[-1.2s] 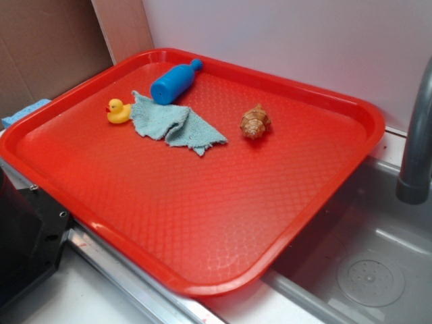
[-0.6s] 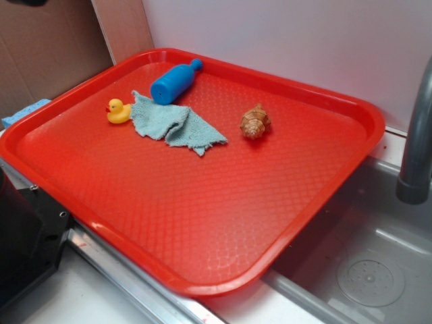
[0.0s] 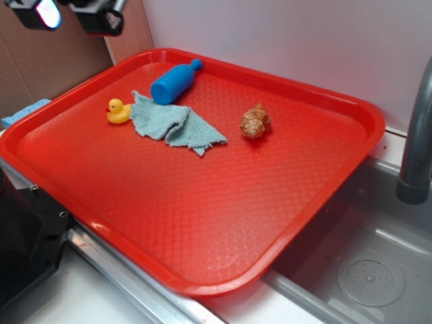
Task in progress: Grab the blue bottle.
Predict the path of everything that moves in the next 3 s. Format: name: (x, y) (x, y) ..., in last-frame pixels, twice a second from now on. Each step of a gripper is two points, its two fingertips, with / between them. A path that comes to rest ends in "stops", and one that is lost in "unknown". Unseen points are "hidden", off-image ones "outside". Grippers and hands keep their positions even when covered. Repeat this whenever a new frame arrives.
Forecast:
blue plastic bottle: (175, 82) (175, 82) (175, 82) (170, 80) (153, 65) (124, 32) (98, 15)
robot's right gripper: (59, 29)/(108, 34) (111, 61)/(158, 64) (153, 84)/(195, 87) (171, 87)/(203, 91) (150, 69)/(183, 72) (127, 50)/(165, 54) (100, 27)/(137, 34)

